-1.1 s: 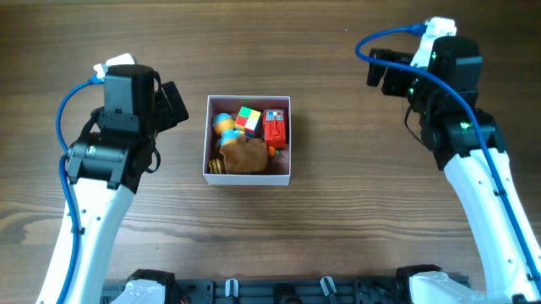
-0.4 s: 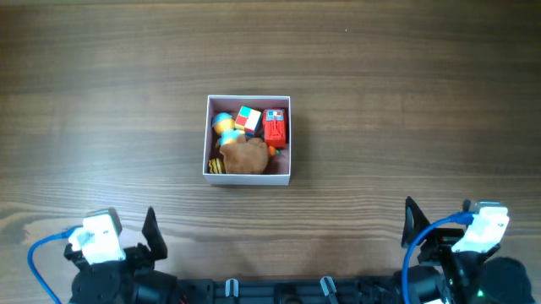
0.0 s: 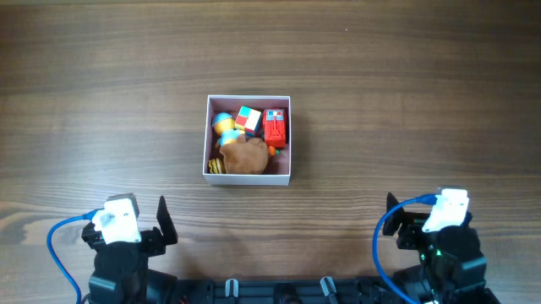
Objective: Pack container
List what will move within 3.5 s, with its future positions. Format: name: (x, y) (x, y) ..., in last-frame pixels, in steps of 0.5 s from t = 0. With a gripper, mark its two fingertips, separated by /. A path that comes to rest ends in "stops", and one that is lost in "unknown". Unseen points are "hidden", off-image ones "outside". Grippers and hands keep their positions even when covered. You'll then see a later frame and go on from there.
robot's left gripper: (110, 207)/(161, 199) (113, 207)/(164, 200) (113, 207)/(164, 200) (114, 207)/(164, 200) (114, 207)/(164, 200) (112, 211)/(160, 201) (144, 161)/(189, 162) (148, 162)/(193, 165)
robot's right gripper: (392, 196)/(438, 200) (390, 196)/(436, 201) (391, 190)/(437, 194) (379, 157)/(426, 153) stops

